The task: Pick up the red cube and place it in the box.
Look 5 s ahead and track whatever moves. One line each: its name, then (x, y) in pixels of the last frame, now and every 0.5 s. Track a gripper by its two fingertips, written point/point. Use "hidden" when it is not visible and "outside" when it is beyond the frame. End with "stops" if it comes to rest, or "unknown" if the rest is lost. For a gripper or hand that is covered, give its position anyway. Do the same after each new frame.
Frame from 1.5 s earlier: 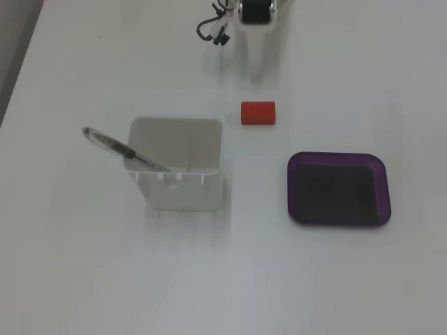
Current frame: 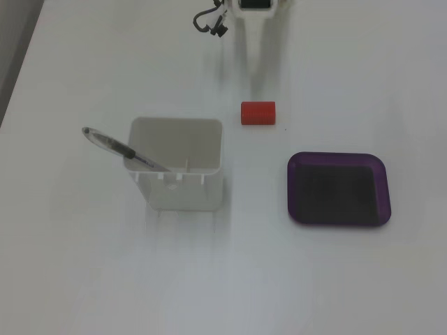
red cube: (258, 113) (258, 113) (258, 113) (259, 111) (279, 96) (361, 82) (370, 151) (340, 186) (346, 179) (349, 178) (349, 180)
gripper: (253, 63)/(253, 65) (253, 78)/(255, 91) (252, 98)/(254, 116) (251, 109)/(253, 127) (262, 105)/(263, 109) (354, 93)/(356, 96) (377, 159)/(377, 162) (331, 195)/(330, 199) (342, 177)/(342, 181) (342, 175)/(345, 189) (345, 159)/(350, 178)

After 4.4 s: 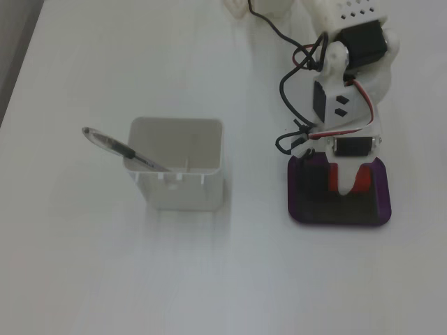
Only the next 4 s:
gripper: (344, 176)/(346, 184) (343, 167)/(347, 186) (338, 108)/(345, 127) (316, 51)/(324, 69) (265, 57)/(266, 71) (249, 67)/(250, 77) (249, 68)/(250, 76) (250, 66)/(250, 66) (250, 66)/(250, 66)

